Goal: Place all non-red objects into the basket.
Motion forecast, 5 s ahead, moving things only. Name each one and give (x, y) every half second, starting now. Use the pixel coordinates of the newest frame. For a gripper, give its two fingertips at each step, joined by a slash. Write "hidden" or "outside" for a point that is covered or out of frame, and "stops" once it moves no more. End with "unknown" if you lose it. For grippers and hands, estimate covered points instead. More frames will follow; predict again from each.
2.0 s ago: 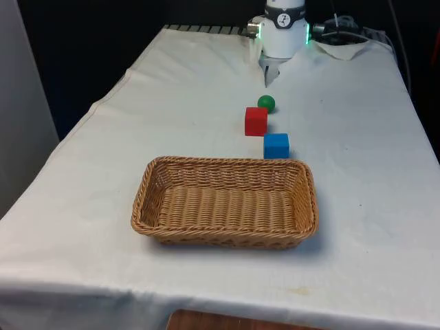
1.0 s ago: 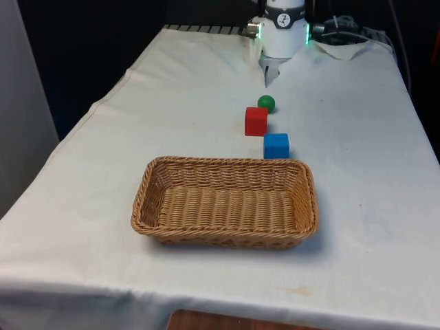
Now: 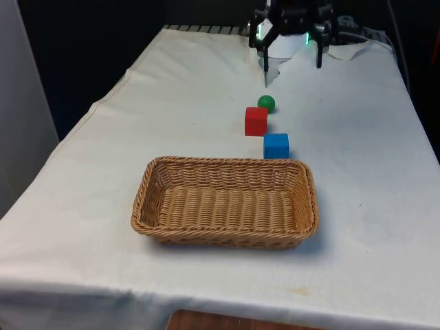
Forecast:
blue cube: (276, 149) (276, 149) (276, 149) (276, 149) (276, 149) (276, 149) (276, 149) (278, 146) (281, 141) (283, 136) (282, 126)
black two-finger gripper: (266, 71)/(319, 67) (266, 87)/(317, 85) (262, 102)/(312, 101) (257, 114)/(305, 115) (254, 126)/(301, 128) (254, 135)/(302, 137) (256, 143)/(302, 144) (260, 144)/(301, 144) (264, 143)/(300, 143) (268, 142)/(299, 141) (267, 133)/(297, 132)

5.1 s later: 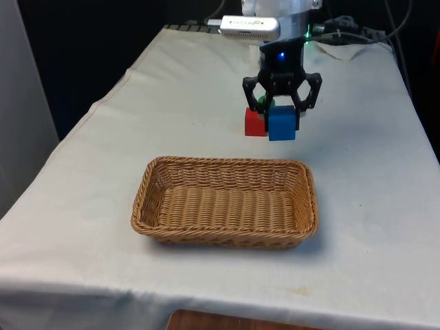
blue cube: (282, 123) (283, 115) (286, 130) (280, 148) (268, 172) (261, 197) (261, 202) stops
black two-finger gripper: (267, 131)/(297, 129) (267, 123)/(299, 121) (268, 138)/(303, 137) (263, 157)/(298, 157) (248, 179)/(285, 179) (238, 199)/(279, 200) (231, 198)/(282, 201) (227, 181)/(285, 183) (223, 148)/(281, 149) (216, 119)/(274, 118) (217, 97)/(274, 94)

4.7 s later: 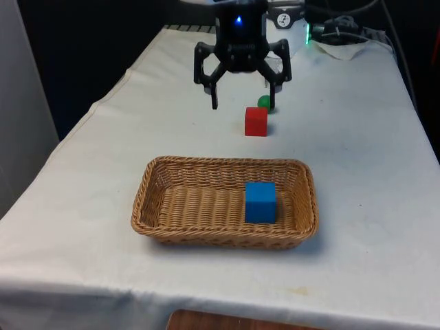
black two-finger gripper: (214, 109)/(272, 107) (219, 89)/(275, 86) (222, 74)/(276, 69) (224, 66)/(276, 61) (226, 58)/(276, 52) (228, 51)/(275, 44) (228, 49)/(273, 43) (232, 53)/(275, 48) (241, 61)/(282, 56) (246, 70)/(286, 65) (250, 83)/(289, 79)

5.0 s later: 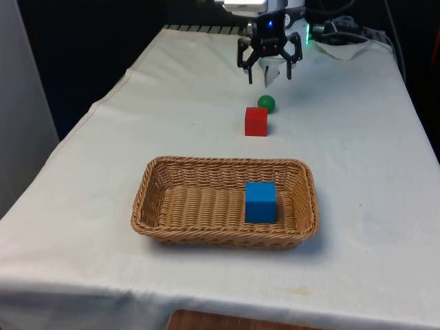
green ball: (266, 105) (266, 105) (266, 105) (266, 105) (267, 99) (268, 91) (268, 82) (270, 70) (271, 68) (270, 78) (270, 88)
black two-finger gripper: (250, 83)/(289, 79) (248, 93)/(286, 91) (247, 101)/(285, 102) (250, 108)/(281, 108) (253, 105)/(279, 106) (255, 98)/(280, 98) (257, 90)/(280, 90) (259, 79)/(282, 78) (259, 78)/(283, 76) (258, 88)/(284, 87) (256, 99)/(284, 98)

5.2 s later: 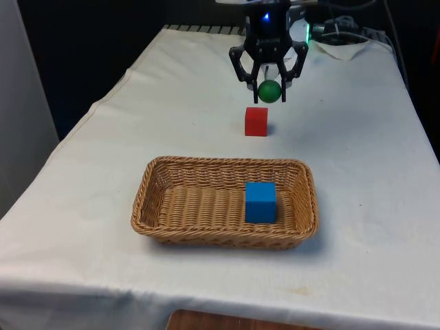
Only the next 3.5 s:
green ball: (269, 91) (258, 107) (245, 130) (232, 158) (223, 186) (218, 198) (217, 193) (218, 187)
black two-finger gripper: (256, 102)/(284, 101) (244, 118)/(272, 117) (231, 141)/(260, 141) (217, 169)/(246, 171) (205, 189)/(237, 192) (194, 190)/(244, 194) (195, 166)/(249, 170) (200, 140)/(253, 142)

